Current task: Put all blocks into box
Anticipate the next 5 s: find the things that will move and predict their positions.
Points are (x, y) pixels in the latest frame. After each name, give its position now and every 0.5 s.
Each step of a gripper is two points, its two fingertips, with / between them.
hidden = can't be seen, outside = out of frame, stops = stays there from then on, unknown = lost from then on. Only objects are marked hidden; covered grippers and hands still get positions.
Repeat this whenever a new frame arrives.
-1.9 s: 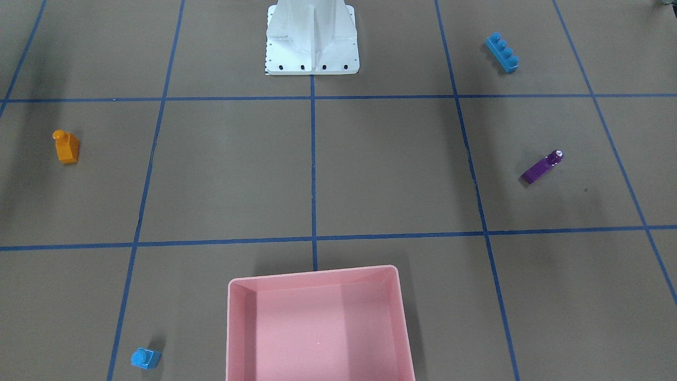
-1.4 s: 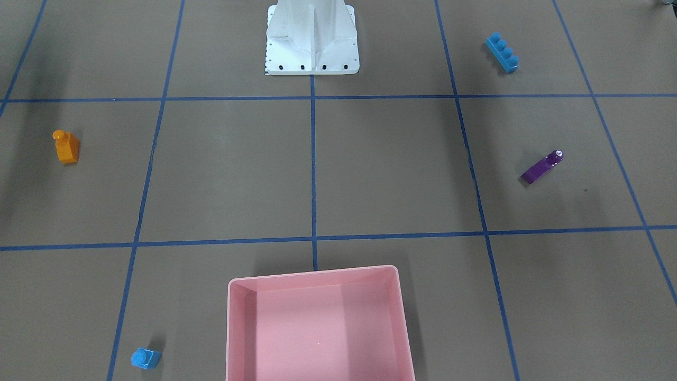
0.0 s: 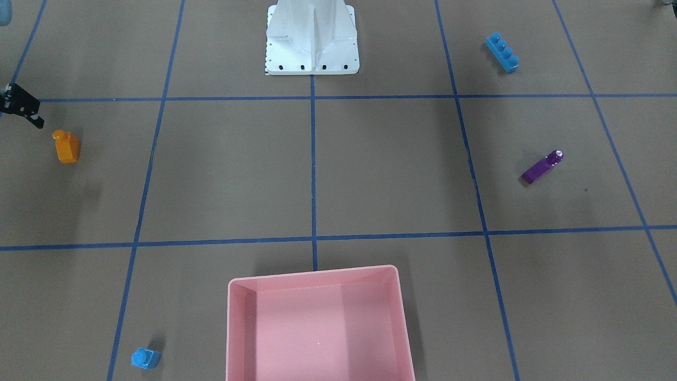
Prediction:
orange block: (66, 147) (66, 147) (66, 147) (66, 147) (66, 147) (65, 147) (64, 147) (109, 185) (159, 227) (208, 267) (224, 295)
robot's right gripper: (41, 127)/outside (70, 136)/(31, 142) (75, 135)/(37, 140) (79, 134)/(41, 139) (81, 135)/(43, 140) (80, 139)/(46, 144) (71, 142)/(57, 144) (78, 155)/(63, 158) (136, 195)/(119, 198) (223, 261)/(204, 262) (261, 323)/(241, 324)

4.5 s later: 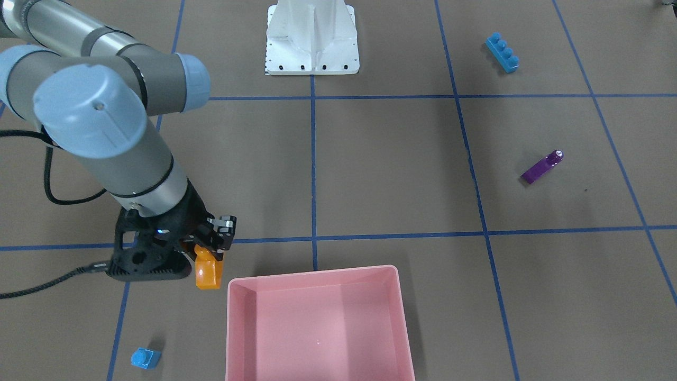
orange block: (207, 267) (223, 294) (239, 322) (253, 347) stops
robot's left gripper: outside outside outside outside outside outside (653, 138)/(613, 120) (605, 152)/(569, 133) (578, 164)/(546, 145) (567, 166)/(541, 149) (556, 163)/(545, 156)
robot's right gripper: (221, 259)/(202, 259) (260, 322)/(241, 322) (260, 341)/(242, 342) (266, 338)/(242, 339) (288, 337)/(238, 340) (288, 329)/(230, 331) (222, 277)/(162, 283) (145, 213)/(90, 220) (120, 189)/(67, 195) stops

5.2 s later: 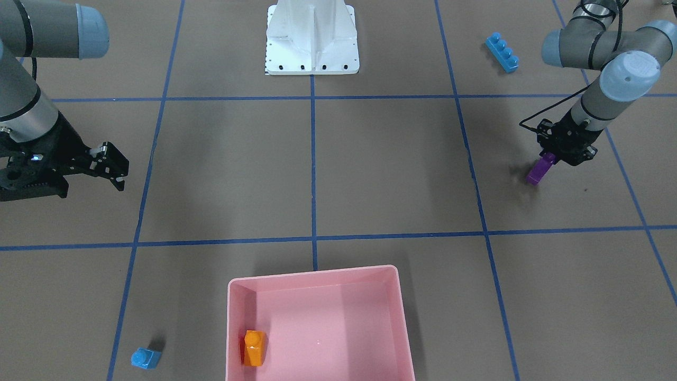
purple block: (542, 167) (521, 177) (493, 197) (444, 248) (407, 278) (380, 289) (353, 300) (343, 304) stops
robot's left gripper: (554, 162)/(542, 155) (533, 162)/(520, 158) (500, 177)/(485, 176) (448, 220)/(431, 221) (408, 271)/(390, 274) (381, 298)/(364, 301) (365, 288)/(338, 291) (375, 278)/(328, 280) (455, 239)/(408, 234) (535, 199)/(490, 189) (540, 193)/(495, 183)
robot's right gripper: (121, 188)/(69, 194) (123, 189)/(70, 196) (125, 189)/(73, 196) (129, 190)/(77, 197) (139, 198)/(88, 209) (139, 201)/(88, 212) (138, 208)/(88, 219) (147, 230)/(97, 240) (156, 290)/(105, 299) (154, 342)/(105, 345) (163, 362)/(118, 359)

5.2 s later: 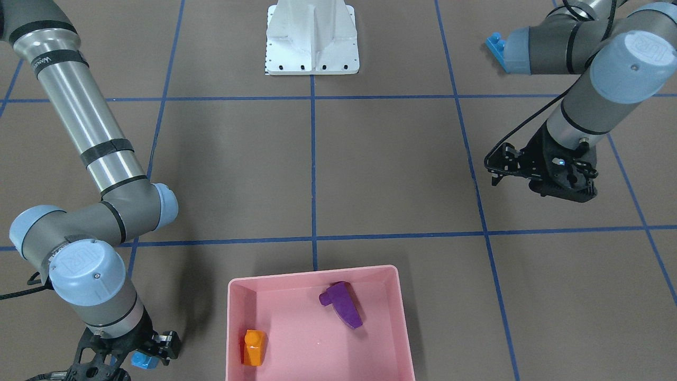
small blue block: (145, 359) hidden hidden hidden hidden (293, 327) stops
robot's left gripper: (539, 193)/(495, 182) (539, 192)/(494, 182) (538, 192)/(494, 182) (537, 192)/(492, 182) (536, 191)/(492, 182) (536, 191)/(492, 182) (537, 190)/(493, 181) (558, 161)/(514, 153) (572, 135)/(531, 132) (542, 115)/(506, 114) (536, 85)/(503, 83)
robot's right gripper: (166, 361)/(124, 358) (155, 364)/(137, 363) outside outside/(218, 378) (303, 335)/(285, 333) (312, 324)/(288, 321) (327, 321)/(280, 316) (320, 283)/(267, 279) (251, 209)/(199, 208) (171, 150)/(120, 151) (136, 121)/(87, 123)

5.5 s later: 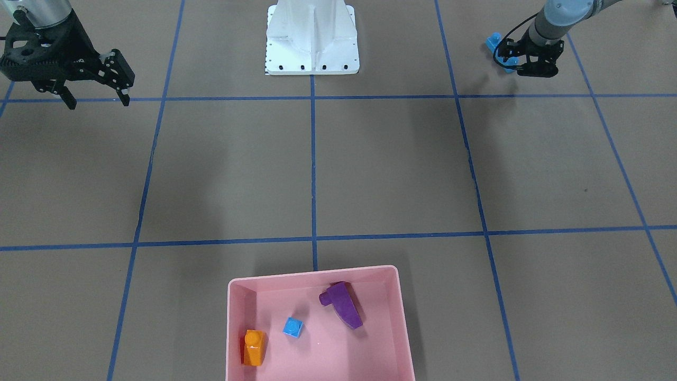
long blue block: (502, 53) (502, 53) (502, 53) (502, 53) (502, 53) (495, 51) (487, 49) (475, 58) (455, 78) (411, 124) (370, 192)
robot's left gripper: (537, 62)/(505, 60) (524, 51)/(493, 53) (516, 48)/(488, 50) (509, 47)/(491, 48) (506, 47)/(494, 48) (500, 43)/(490, 43) (491, 39)/(481, 39) (474, 52)/(465, 51) (458, 69)/(448, 68) (413, 105)/(401, 105) (356, 181)/(341, 185)
robot's right gripper: (127, 105)/(77, 108) (127, 103)/(77, 106) (129, 103)/(79, 107) (130, 103)/(81, 107) (130, 103)/(81, 107) (130, 103)/(81, 107) (130, 106)/(80, 109) (128, 109)/(78, 113) (117, 115)/(65, 121) (95, 117)/(43, 123) (71, 112)/(19, 120)

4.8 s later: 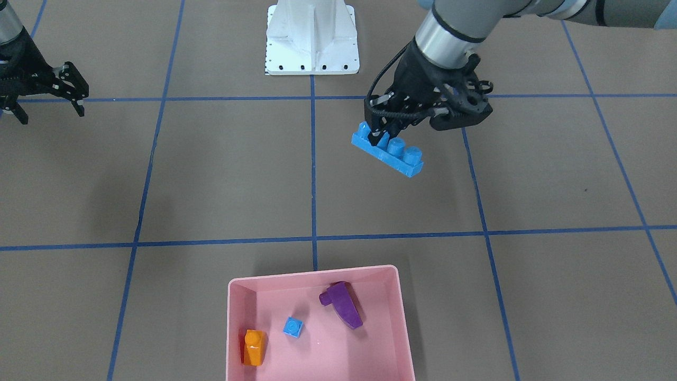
small blue block: (293, 327) (293, 327) (293, 327) (293, 327) (276, 332) stops
long blue block: (387, 150) (350, 244) (338, 310) (336, 323) (313, 320) stops
robot's left gripper: (384, 142)/(371, 145) (332, 230)/(317, 235) (332, 292)/(317, 297) (332, 303)/(318, 308) (327, 294)/(298, 303) (328, 277)/(282, 287) (389, 217)/(343, 218) (493, 171)/(451, 164) (621, 158)/(575, 145) outside/(637, 122) outside/(640, 120)
robot's right gripper: (81, 115)/(28, 122) (64, 108)/(13, 117) (58, 101)/(7, 111) (56, 98)/(6, 109) (55, 98)/(5, 109) (48, 97)/outside (20, 83)/outside outside outside outside outside

